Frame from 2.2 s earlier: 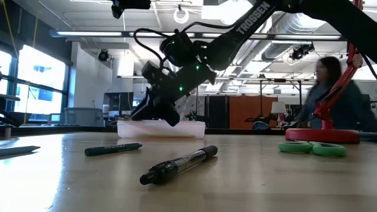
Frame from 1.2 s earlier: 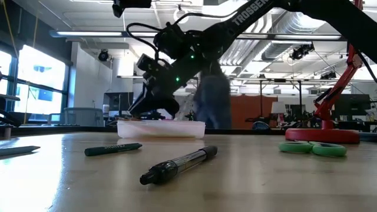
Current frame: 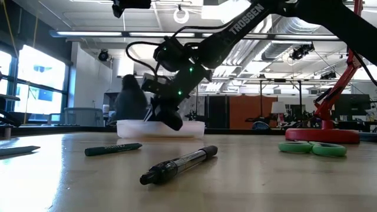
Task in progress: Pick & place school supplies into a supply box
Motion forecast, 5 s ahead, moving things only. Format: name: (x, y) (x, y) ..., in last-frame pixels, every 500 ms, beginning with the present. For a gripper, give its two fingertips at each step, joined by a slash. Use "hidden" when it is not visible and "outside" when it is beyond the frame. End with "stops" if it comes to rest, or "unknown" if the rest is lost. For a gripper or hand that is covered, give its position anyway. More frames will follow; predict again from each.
robot's left gripper: (150, 9)/(151, 4) (136, 27)/(136, 23) (37, 44)/(36, 35) outside outside outside outside outside outside outside outside
robot's right gripper: (143, 127)/(143, 126) (138, 93)/(139, 92) (166, 63)/(165, 62) (178, 68)/(178, 67) stops

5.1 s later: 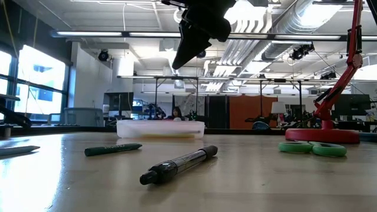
dark crayon marker: hidden hidden (13, 149) (29, 148) (48, 147) (51, 147) (51, 147) (77, 134) (132, 111) (163, 127) (163, 130)
silver-blue pencil: (18, 151) (18, 151) (30, 154) (36, 158) (41, 161) stops
robot's left gripper: outside outside (19, 162)/(21, 163) (76, 154)/(81, 158) (72, 157)/(81, 161) (68, 159)/(77, 161) (71, 161)/(80, 162) (80, 149)/(82, 149) (146, 113)/(147, 113) (170, 118)/(171, 118) (164, 126)/(168, 126)
robot's right gripper: (175, 68)/(175, 68) (175, 68)/(175, 67) (174, 68)/(174, 68) (174, 68)/(174, 68) (174, 68)/(174, 68) (176, 70)/(176, 69) (181, 72)/(181, 72) (180, 58)/(180, 58) (195, 30)/(195, 31) (208, 3)/(208, 5) (204, 7)/(204, 9)

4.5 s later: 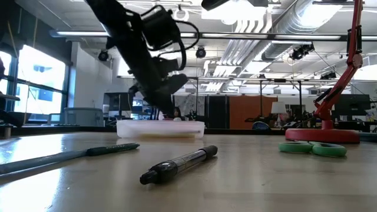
dark green crayon marker: (112, 150) (112, 150) (112, 150) (112, 150) (112, 149) (111, 149) (109, 147) (106, 144) (102, 141) (99, 139) (95, 138)
silver-blue pencil: (41, 161) (41, 161) (41, 161) (41, 161) (41, 161) (41, 161) (35, 160) (26, 157) (16, 154) (12, 153) (12, 153)
robot's left gripper: (170, 116)/(171, 116) (164, 126)/(167, 126) (160, 105)/(167, 104) (129, 65)/(135, 64) (115, 101)/(124, 97) (130, 144)/(139, 145) (133, 155)/(138, 156) (158, 135)/(158, 135) (168, 108)/(168, 108) (91, 100)/(93, 101) (78, 136)/(85, 138)
robot's right gripper: (209, 3)/(208, 5) (204, 7)/(204, 8) (201, 21)/(201, 22) (218, 33)/(218, 33) (219, 33)/(218, 34) (217, 32)/(217, 33) (216, 33)/(216, 33) (212, 30)/(212, 30) (211, 29)/(211, 29) (211, 28)/(211, 29) (201, 24)/(201, 24)

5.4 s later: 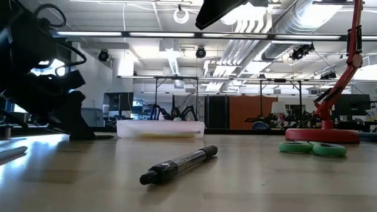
dark green crayon marker: (92, 138) (96, 138) (130, 96) (145, 104) (138, 132) stops
black gel pen: (178, 165) (178, 165) (178, 165) (178, 165) (178, 165) (178, 165) (198, 158) (210, 154) stops
robot's left gripper: (85, 143)/(91, 143) (95, 140)/(96, 139) (133, 95)/(133, 94) (150, 104)/(153, 103) (151, 110)/(156, 108) stops
robot's right gripper: (200, 24)/(200, 25) (200, 24)/(200, 25) (202, 24)/(202, 25) (200, 23)/(200, 24) (165, 63)/(163, 63) (185, 134)/(179, 132) (171, 165)/(166, 161) (73, 68)/(73, 67) (128, 101)/(129, 99) (173, 127)/(173, 123) (181, 141)/(185, 135)

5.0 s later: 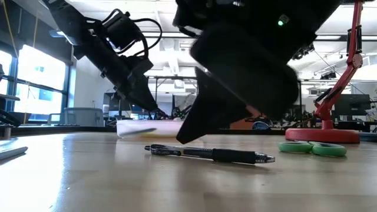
black gel pen: (210, 154) (235, 153) (211, 151) (209, 151) (203, 138) (191, 93) (181, 116) (167, 132) stops
silver-blue pencil: (12, 153) (12, 153) (12, 153) (12, 153) (12, 153) (12, 153) (12, 153) (12, 153) (12, 153) (12, 153) (49, 160)
robot's left gripper: (152, 110)/(157, 108) (152, 110)/(156, 108) (152, 110)/(156, 108) (153, 109)/(157, 107) (153, 109)/(157, 107) (153, 110)/(157, 107) (152, 99)/(152, 90) (109, 68)/(106, 47) (31, 13)/outside outside (22, 109)/outside
robot's right gripper: (181, 141)/(185, 135) (219, 174)/(223, 171) (184, 162)/(187, 159) (179, 183)/(184, 177) (165, 161)/(166, 160) (169, 94)/(169, 93) (167, 116)/(168, 116) (143, 101)/(145, 101) (117, 93)/(117, 93) (98, 93)/(97, 90) (116, 107)/(113, 98)

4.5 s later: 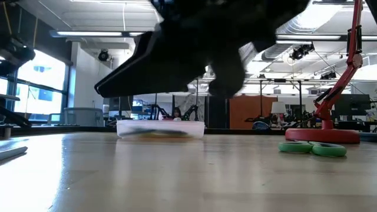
silver-blue pencil: (12, 153) (49, 160) (86, 166) (119, 167) (149, 162) (179, 158) (176, 157) (173, 155) (160, 150) (153, 146) (157, 133)
robot's left gripper: outside (22, 109)/outside outside (124, 94)/(96, 100) (171, 97)/(157, 100) (180, 67)/(178, 72) (160, 8)/(160, 8) (157, 11)/(156, 11) (157, 12)/(156, 12) (157, 11)/(156, 11) outside
robot's right gripper: (98, 93)/(97, 90) (116, 107)/(113, 98) (132, 107)/(129, 95) (181, 159)/(177, 148) (169, 111)/(176, 108) (161, 133)/(172, 133) (149, 165)/(161, 158) (156, 137)/(167, 132) (184, 191)/(193, 185) (178, 180)/(179, 179) (181, 79)/(181, 79)

